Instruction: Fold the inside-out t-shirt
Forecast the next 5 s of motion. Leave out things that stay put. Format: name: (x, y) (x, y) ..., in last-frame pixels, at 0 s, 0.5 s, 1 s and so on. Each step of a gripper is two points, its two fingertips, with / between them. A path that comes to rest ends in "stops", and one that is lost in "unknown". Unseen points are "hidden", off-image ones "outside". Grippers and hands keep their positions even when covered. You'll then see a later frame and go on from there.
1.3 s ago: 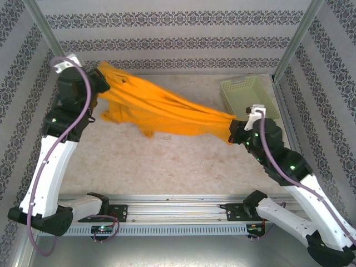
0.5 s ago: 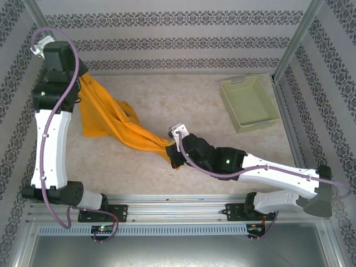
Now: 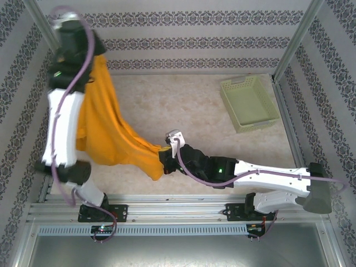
orange t-shirt: (111, 132) (132, 131) (152, 130) (169, 128) (173, 126) (176, 125) (177, 130) (177, 131) (177, 131) (177, 131) (175, 129)
robot's left gripper: (89, 38)/(89, 38) (158, 94)/(174, 95) (112, 123)/(131, 119) (108, 153)/(118, 147) (114, 150)/(115, 149) (102, 118)/(102, 117) (123, 110)/(127, 108) (114, 134)/(123, 128) (121, 140)/(125, 136) (122, 130)/(122, 130) (107, 127)/(107, 127)
robot's right gripper: (159, 151)/(159, 151) (195, 149)/(195, 149) (216, 147)/(216, 147) (217, 148)/(217, 148) (220, 148)/(220, 148) (250, 136)/(250, 136) (232, 128)/(232, 128) (230, 122)/(230, 122) (231, 124)/(231, 124) (230, 123)/(230, 123) (221, 112)/(225, 114)

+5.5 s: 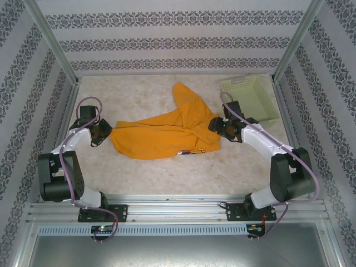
orange t-shirt: (173, 131) (169, 132) (164, 133) (161, 133) (160, 133) (161, 133) (163, 133) stops
robot's left gripper: (108, 132)/(108, 132) (107, 132)/(107, 132) (95, 135)/(95, 135) stops
robot's right gripper: (213, 126)/(222, 131) (210, 134)/(221, 139) (203, 137)/(214, 141) (205, 133)/(214, 136) (196, 130)/(205, 132) (203, 128)/(205, 128) (221, 122)/(221, 122) (214, 128)/(215, 128) (223, 133)/(232, 136) (215, 136)/(224, 138) (217, 132)/(218, 132)

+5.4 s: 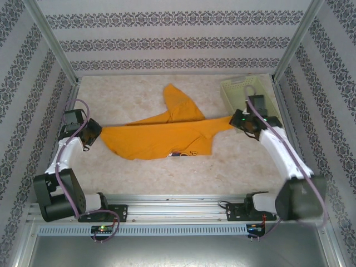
orange t-shirt: (166, 131) (176, 125) (183, 123) (176, 98) (169, 49) (169, 92) (171, 127) (175, 132) (175, 135) (175, 127) (175, 125)
robot's left gripper: (98, 130)/(98, 130) (98, 109)/(98, 109) (84, 84)/(84, 84) (97, 60)/(97, 60) (62, 10)/(62, 10) (96, 101)/(96, 101) (107, 154)/(107, 154) (102, 165)/(102, 164) (107, 162)/(107, 161) (104, 143)/(105, 142) (106, 136)/(110, 131)
robot's right gripper: (235, 120)/(235, 120) (258, 107)/(258, 107) (297, 87)/(297, 87) (262, 39)/(262, 39) outside (230, 101)/(230, 101) (232, 154)/(232, 154) (242, 172)/(242, 172) (240, 163)/(240, 163) (236, 129)/(236, 129) (227, 113)/(232, 116)

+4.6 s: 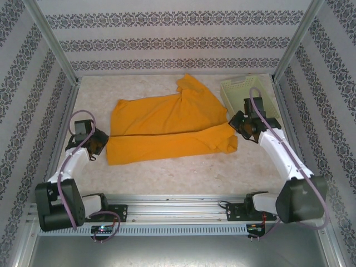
robot's left gripper: (104, 140)/(105, 139) (105, 134)/(111, 127) (126, 142)/(134, 136) (121, 150)/(129, 144) (118, 150)/(125, 143) (115, 150)/(122, 143) (115, 151)/(122, 144) (115, 151)/(122, 144) (113, 153)/(120, 145) (125, 144)/(134, 138) (126, 154)/(138, 148)
robot's right gripper: (235, 124)/(235, 124) (225, 109)/(234, 115) (219, 135)/(230, 140) (226, 144)/(233, 149) (228, 144)/(234, 148) (221, 149)/(229, 152) (225, 156)/(229, 158) (225, 152)/(230, 155) (235, 150)/(237, 152) (211, 138)/(220, 141) (210, 146)/(220, 150)

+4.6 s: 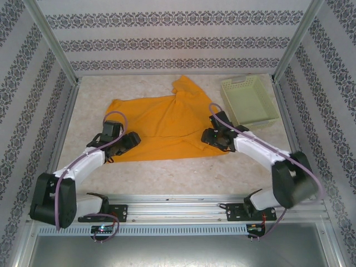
orange t-shirt: (169, 125) (169, 129) (169, 133) (169, 137) (170, 138) (171, 139) (171, 145) (171, 146) (171, 147) stops
robot's left gripper: (128, 145)/(137, 139) (126, 157)/(137, 150) (120, 152)/(134, 145) (106, 118)/(119, 112) (111, 111)/(122, 107) (109, 115)/(113, 113) (110, 117)/(110, 117) (113, 118)/(113, 118) (118, 119)/(118, 119) (116, 119)/(116, 119) (117, 122)/(117, 122)
robot's right gripper: (206, 138)/(215, 142) (212, 148)/(222, 153) (218, 144)/(229, 150) (195, 112)/(206, 115) (189, 106)/(199, 109) (194, 117)/(204, 121) (201, 132)/(212, 136) (206, 132)/(216, 136) (206, 135)/(217, 139) (200, 107)/(211, 110) (198, 97)/(209, 99)

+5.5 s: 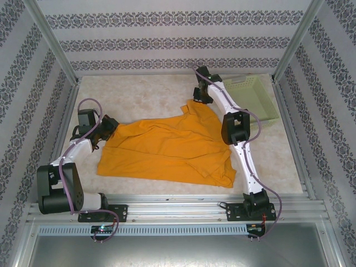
orange t-shirt: (171, 149) (174, 139) (172, 132) (172, 130) (172, 137) (172, 142) stops
robot's left gripper: (117, 123)/(117, 123) (107, 115)/(107, 115) (106, 105)/(106, 105) (108, 105)/(108, 105) (108, 114)/(108, 114) (106, 131)/(106, 131) (106, 141)/(107, 141) (105, 153)/(109, 147) (115, 134)/(122, 127) (119, 139)/(125, 132) (106, 134)/(114, 126)
robot's right gripper: (201, 101)/(202, 102) (216, 76)/(216, 76) (213, 69)/(213, 69) (212, 85)/(212, 85) (216, 104)/(216, 104) (221, 120)/(221, 120) (228, 129)/(228, 129) (226, 141)/(234, 145) (211, 118)/(221, 122) (211, 126)/(219, 130) (213, 124)/(221, 129)

